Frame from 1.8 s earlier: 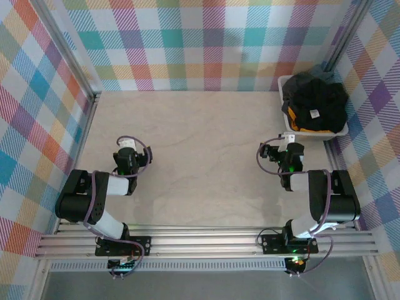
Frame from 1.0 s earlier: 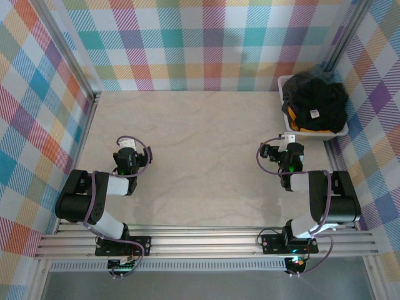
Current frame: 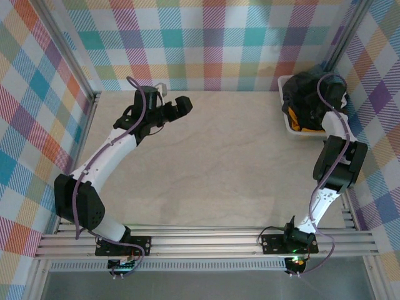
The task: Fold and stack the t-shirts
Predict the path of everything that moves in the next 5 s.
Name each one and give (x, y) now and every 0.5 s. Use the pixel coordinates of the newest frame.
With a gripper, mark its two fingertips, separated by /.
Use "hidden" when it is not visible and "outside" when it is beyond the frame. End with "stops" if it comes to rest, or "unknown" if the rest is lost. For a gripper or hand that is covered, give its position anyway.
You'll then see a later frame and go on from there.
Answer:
black t-shirt: (319, 106) (317, 105) (308, 92) (233, 133) (201, 158) (199, 165) (197, 166) (195, 168) stops
robot's left gripper: (172, 112)/(189, 104) (173, 118)/(188, 111) (170, 116)/(184, 108) (143, 117)/(160, 107) (168, 136)/(185, 133) (214, 146)/(231, 156) (218, 148)/(219, 148) (195, 130)/(196, 130) (190, 151)/(190, 151) (174, 164)/(190, 169) (185, 157)/(189, 158)
robot's right gripper: (311, 100)/(319, 116) (308, 111)/(308, 111) (307, 59)/(307, 59) (247, 42)/(247, 42) (242, 141)/(254, 148) (252, 176)/(259, 184) (253, 175)/(260, 184) (237, 138)/(247, 148) (230, 141)/(235, 154) (230, 157)/(232, 161) (233, 160)/(233, 160)

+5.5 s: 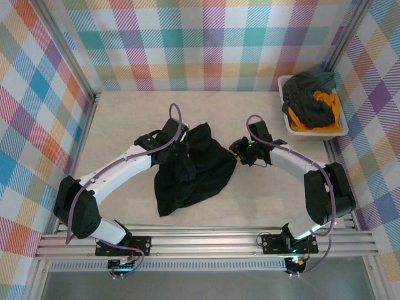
black t-shirt: (193, 169) (193, 169) (192, 168) (184, 153) (201, 120) (219, 148) (215, 168) (210, 167) (209, 147) (206, 134) (193, 163)
robot's left gripper: (177, 147)/(184, 149) (199, 130)/(217, 134) (196, 131)/(196, 131) (187, 93)/(187, 93) (214, 52)/(215, 52) (203, 127)/(204, 127) (172, 147)/(172, 147) (166, 141)/(166, 141) (155, 120)/(155, 120) (143, 114)/(144, 114) (126, 156)/(141, 153)
robot's right gripper: (231, 150)/(236, 156) (237, 144)/(243, 153) (239, 149)/(245, 157) (234, 132)/(239, 142) (245, 127)/(249, 137) (263, 128)/(267, 139) (239, 179)/(246, 189) (237, 178)/(238, 183) (256, 123)/(256, 123) (260, 114)/(265, 124) (245, 158)/(252, 166)

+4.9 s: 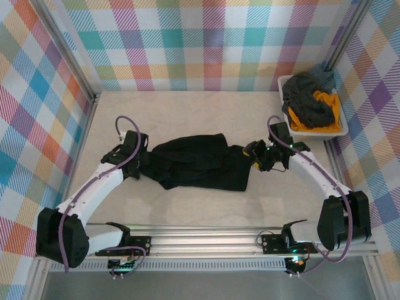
black t-shirt: (194, 163) (193, 163) (193, 161) (191, 143) (186, 132) (186, 131) (186, 131) (186, 131) (187, 132) (187, 133) (186, 135)
robot's left gripper: (127, 156)/(140, 154) (193, 158)/(205, 165) (207, 156)/(208, 156) (179, 94)/(179, 94) (155, 121)/(170, 118) (157, 143)/(167, 132) (161, 146)/(168, 137) (163, 147)/(167, 137) (165, 135)/(165, 134) (144, 143)/(144, 143) (147, 173)/(148, 173)
robot's right gripper: (246, 152)/(253, 162) (246, 166)/(252, 174) (246, 167)/(252, 175) (246, 164)/(252, 172) (245, 162)/(251, 170) (243, 161)/(249, 169) (243, 160)/(249, 168) (243, 160)/(249, 168) (243, 158)/(249, 166) (241, 147)/(247, 155) (224, 163)/(230, 172)

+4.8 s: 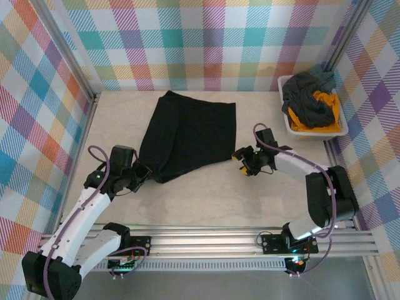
black t-shirt: (186, 135) (186, 135) (186, 135) (188, 139) (197, 149) (205, 153) (207, 152) (207, 152) (206, 151) (207, 151) (214, 153)
robot's left gripper: (148, 173)/(148, 173) (145, 167)/(145, 167) (145, 164)/(145, 164) (143, 161)/(143, 161) (147, 156)/(147, 155) (156, 168)/(156, 168) (158, 167)/(158, 167) (157, 167)/(157, 167) (159, 168)/(159, 168) (174, 162)/(174, 162) (188, 179)/(202, 173)
robot's right gripper: (234, 159)/(240, 168) (219, 161)/(223, 168) (228, 150)/(233, 156) (236, 146)/(236, 146) (253, 134)/(253, 134) (247, 143)/(248, 143) (251, 145)/(257, 151) (250, 177)/(255, 183) (243, 170)/(249, 176) (255, 159)/(255, 159) (280, 162)/(280, 162)

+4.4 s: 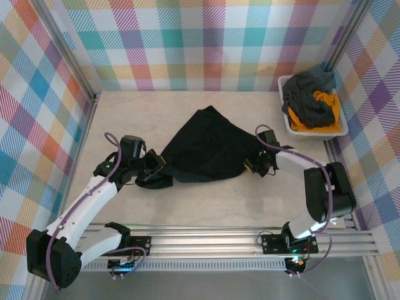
black t-shirt: (206, 151) (213, 152) (220, 154) (224, 155) (224, 155) (224, 155) (218, 147) (204, 124) (191, 101) (204, 129) (194, 40)
robot's left gripper: (164, 164)/(164, 163) (199, 183)/(214, 179) (170, 185)/(177, 178) (175, 187)/(182, 181) (194, 202)/(199, 189) (196, 199)/(199, 192) (174, 171)/(174, 171) (124, 85)/(124, 85) (80, 53)/(80, 53) (129, 60)/(129, 60) (105, 20)/(105, 20)
robot's right gripper: (248, 166)/(248, 166) (279, 159)/(279, 160) (283, 164)/(283, 164) (281, 163)/(281, 163) (281, 163)/(281, 163) (281, 162)/(281, 163) (277, 150)/(277, 150) (287, 77)/(287, 77) (312, 60)/(312, 60) (284, 52)/(284, 52) (299, 22)/(299, 22)

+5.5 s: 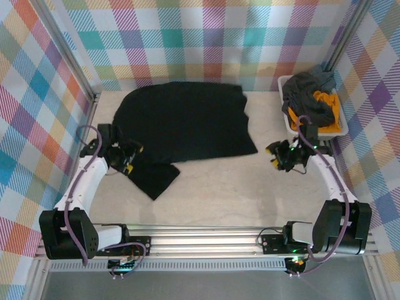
black t-shirt: (180, 129) (172, 146) (181, 153) (203, 149) (204, 150) (204, 150) (203, 150) (203, 151) (202, 153) (200, 155) (204, 146)
robot's left gripper: (132, 165)/(140, 150) (146, 172)/(152, 165) (163, 165)/(171, 158) (178, 161)/(191, 152) (145, 214)/(154, 207) (154, 215)/(154, 215) (156, 211)/(156, 210) (154, 211)/(154, 211) (155, 212)/(155, 212) (149, 205)/(149, 205) (158, 168)/(158, 168)
robot's right gripper: (267, 151)/(271, 159) (230, 152)/(235, 156) (232, 147)/(236, 151) (257, 133)/(263, 139) (250, 159)/(258, 165) (261, 174)/(270, 180) (277, 186)/(283, 194) (279, 186)/(282, 190) (283, 182)/(283, 182) (277, 190)/(277, 190) (280, 179)/(280, 179)

